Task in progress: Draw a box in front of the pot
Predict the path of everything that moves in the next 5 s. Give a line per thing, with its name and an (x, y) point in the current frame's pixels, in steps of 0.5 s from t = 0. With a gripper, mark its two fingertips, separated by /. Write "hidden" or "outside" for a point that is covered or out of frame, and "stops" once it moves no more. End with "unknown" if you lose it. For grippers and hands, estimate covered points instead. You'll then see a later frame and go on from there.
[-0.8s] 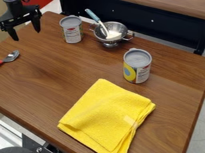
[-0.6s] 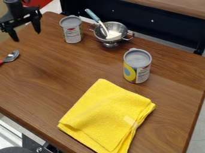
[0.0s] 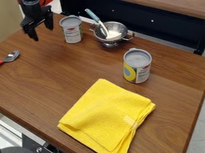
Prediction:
can with green dotted label: (72, 29) (72, 29) (72, 29) (72, 31) (74, 35) (78, 40) (83, 43) (87, 45) (91, 47) (94, 48) (94, 48)
black robot gripper: (37, 41)/(51, 30) (42, 31)/(54, 20) (51, 27)/(63, 17) (55, 32)/(68, 21) (53, 38)/(67, 27) (50, 43)/(66, 33) (52, 49)/(69, 41) (56, 50)/(73, 41) (60, 50)/(77, 41) (61, 48)/(77, 39) (45, 39)/(60, 29)

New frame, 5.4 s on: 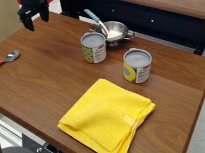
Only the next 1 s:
black robot gripper: (33, 31)/(46, 21) (15, 38)/(34, 29) (27, 49)/(50, 40)

